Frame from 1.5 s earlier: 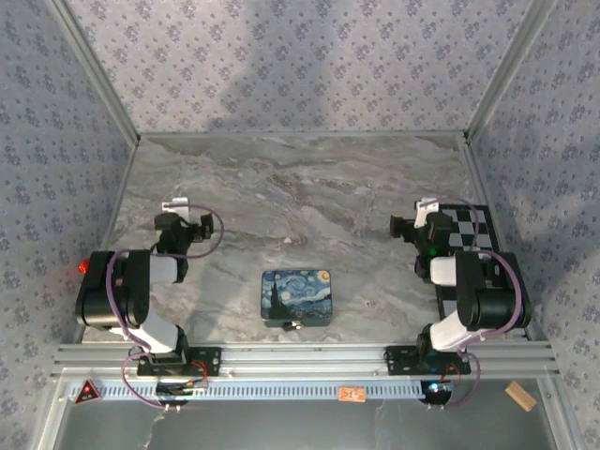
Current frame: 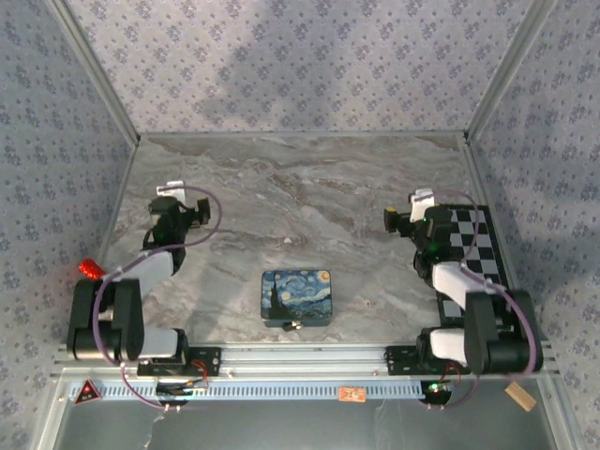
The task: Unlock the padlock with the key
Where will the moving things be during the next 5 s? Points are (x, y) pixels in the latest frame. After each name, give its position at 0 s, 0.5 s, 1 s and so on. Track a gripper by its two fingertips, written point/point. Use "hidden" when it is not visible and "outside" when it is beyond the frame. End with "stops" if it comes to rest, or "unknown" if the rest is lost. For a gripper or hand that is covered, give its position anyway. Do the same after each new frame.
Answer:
small silver key: (367, 303) (367, 303) (367, 303) (367, 303) (367, 303) (367, 303) (366, 302) (364, 301) (363, 289) (355, 249) (350, 224)
robot's left gripper: (166, 204)/(200, 200) (151, 225)/(180, 205) (203, 247)/(229, 234) (226, 244)/(254, 237) (228, 241)/(256, 234) (230, 241)/(259, 235) (232, 242)/(260, 236) (233, 242)/(261, 236) (247, 237)/(275, 235) (296, 232)/(320, 248) (320, 225)/(333, 239)
robot's right gripper: (392, 208)/(425, 205) (403, 204)/(435, 211) (368, 238)/(397, 246) (363, 285)/(388, 292) (369, 300)/(383, 306) (370, 300)/(377, 304) (367, 299)/(374, 303) (368, 300)/(370, 301) (366, 279)/(366, 279) (362, 240)/(362, 241) (355, 218)/(355, 219)

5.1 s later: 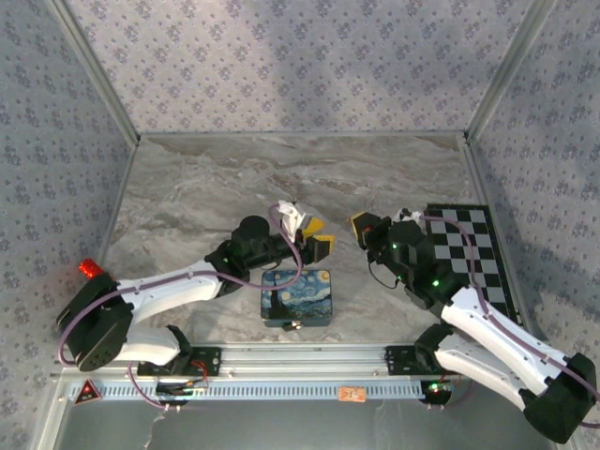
small silver key: (348, 221) (345, 217) (343, 213) (342, 212) (332, 210) (318, 207) (312, 209) (309, 211) stops
robot's left gripper: (324, 225)/(334, 238) (335, 230)/(339, 236) (338, 225)/(338, 226) (339, 226)/(339, 226) (323, 218)/(329, 228) (310, 225)/(315, 239) (296, 216)/(302, 228) (299, 221)/(302, 229) (299, 222)/(301, 228) (301, 218)/(302, 222) (304, 218)/(306, 222)
robot's right gripper: (354, 217)/(354, 218) (351, 211)/(351, 212) (348, 211)/(348, 212) (346, 211)/(346, 212) (346, 209)/(346, 210) (326, 201)/(327, 202) (320, 205)/(320, 205) (316, 208)/(316, 208) stops

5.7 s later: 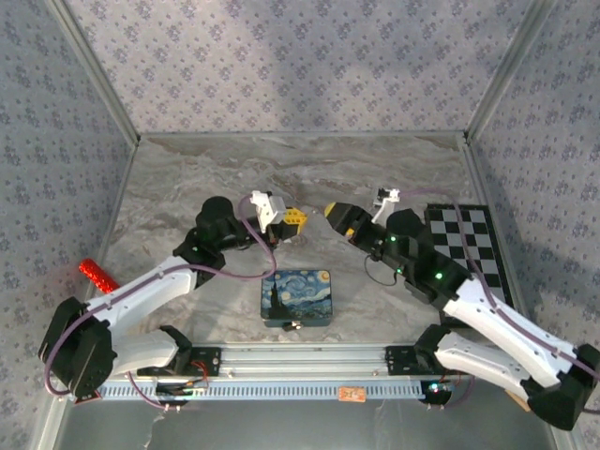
small silver key: (313, 214) (313, 243) (311, 262) (311, 264) (311, 264) (311, 264) (311, 266) stops
robot's left gripper: (306, 218)/(306, 218) (310, 246)/(310, 246) (305, 264)/(305, 264) (305, 264)/(305, 264) (305, 265)/(305, 265) stops
robot's right gripper: (328, 208)/(340, 216) (326, 255)/(338, 232) (322, 269)/(325, 250) (314, 269)/(315, 256) (313, 269)/(313, 264) (315, 273)/(316, 261) (308, 272)/(309, 259) (310, 271)/(311, 263) (312, 272)/(314, 262) (313, 270)/(314, 265) (313, 270)/(313, 269)

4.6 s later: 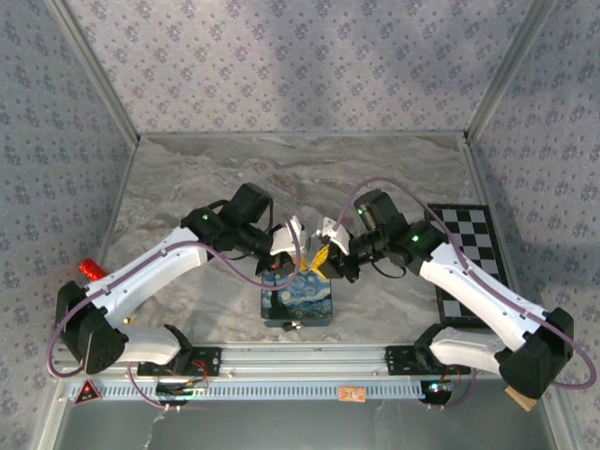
Starry Night tin box: (296, 297) (296, 297) (296, 297) (296, 297) (296, 297) (294, 284) (291, 261) (288, 239) (281, 233) (279, 228) (279, 228)
small padlock: (291, 326) (291, 326) (291, 326) (291, 326) hidden hidden hidden (295, 270) (292, 260) hidden hidden
small silver key: (308, 269) (308, 270) (331, 243) (355, 237) (375, 238) (381, 241) (381, 242) stops
robot's left gripper: (304, 268)/(304, 268) (303, 265)/(302, 270) (299, 234)/(304, 253) (275, 268)/(292, 282) (287, 293)/(301, 318) (289, 294)/(300, 321) (286, 269)/(299, 293) (279, 236)/(295, 256) (277, 227)/(300, 239) (270, 267)/(291, 267) (281, 262)/(296, 261)
robot's right gripper: (313, 269)/(313, 266) (313, 270)/(313, 269) (335, 243)/(335, 242) (363, 235)/(364, 235) (379, 238)/(380, 238) (387, 243)/(387, 243) (387, 243)/(387, 243) (386, 242)/(387, 242) stops

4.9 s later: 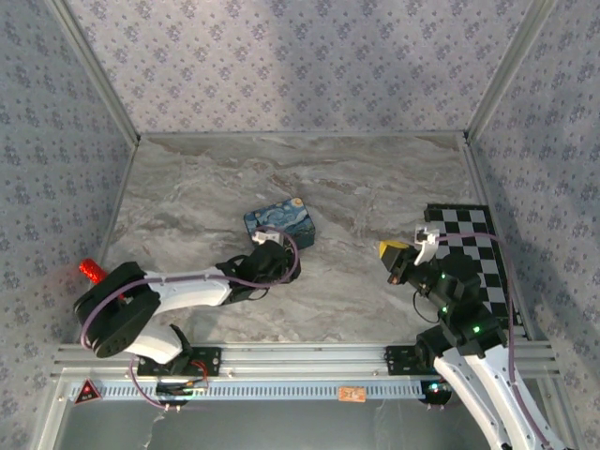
Starry Night tin box: (279, 228) (279, 228) (280, 225) (281, 224) (281, 224) (282, 223) (283, 222) (285, 221) (286, 220) (292, 218) (292, 218)
small silver key: (377, 244) (377, 245) (377, 245) (377, 245) (376, 245) (375, 245) (362, 255) (346, 267) (336, 268) (316, 262) (311, 254)
robot's left gripper: (280, 264)/(296, 263) (281, 260)/(294, 259) (284, 256)/(297, 255) (290, 253)/(298, 252) (291, 253)/(300, 253) (294, 252)/(298, 252) (294, 245)/(296, 245) (295, 245)/(297, 245) (297, 243)/(298, 243) (301, 239)/(302, 238) (299, 234)/(301, 234)
robot's right gripper: (381, 244)/(382, 244) (382, 246)/(382, 246) (381, 247)/(381, 246) (381, 247)/(381, 246) (380, 247)/(380, 247) (380, 247)/(380, 247) (372, 253)/(373, 253) (351, 269)/(352, 269) (341, 270)/(341, 270) (321, 263)/(321, 263) (315, 255)/(315, 255)

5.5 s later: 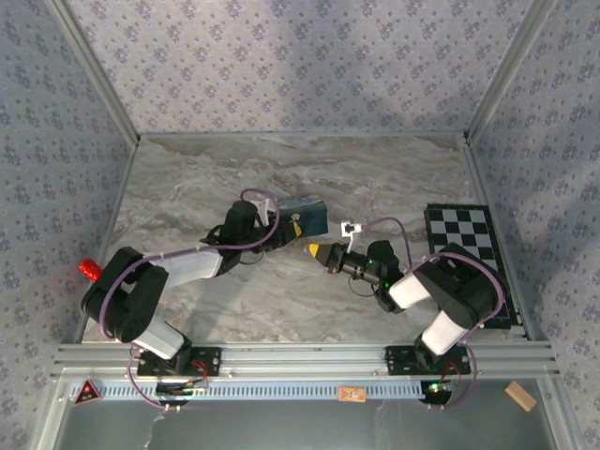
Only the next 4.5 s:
small padlock: (297, 225) (295, 222) (293, 219) (292, 218) (292, 218) (291, 217) (290, 217) (288, 217) (286, 215) (284, 212)
small silver key: (307, 246) (301, 242) (301, 239) (302, 238) (301, 236) (301, 234) (300, 233) (299, 232) (299, 229) (298, 226)
robot's left gripper: (297, 232)/(298, 231) (294, 228)/(295, 227) (292, 225)/(294, 224) (292, 224)/(293, 224) (292, 224)/(292, 224) (291, 223)/(292, 222) (290, 222)/(291, 222) (289, 223)/(290, 222) (289, 222)/(290, 221) (285, 217)/(285, 217)
robot's right gripper: (312, 246)/(312, 246) (306, 244)/(307, 244) (306, 240)/(307, 240) (307, 239)/(307, 239) (307, 236)/(307, 236) (306, 235)/(307, 235) (304, 233)/(305, 234) (304, 233)/(304, 233) stops

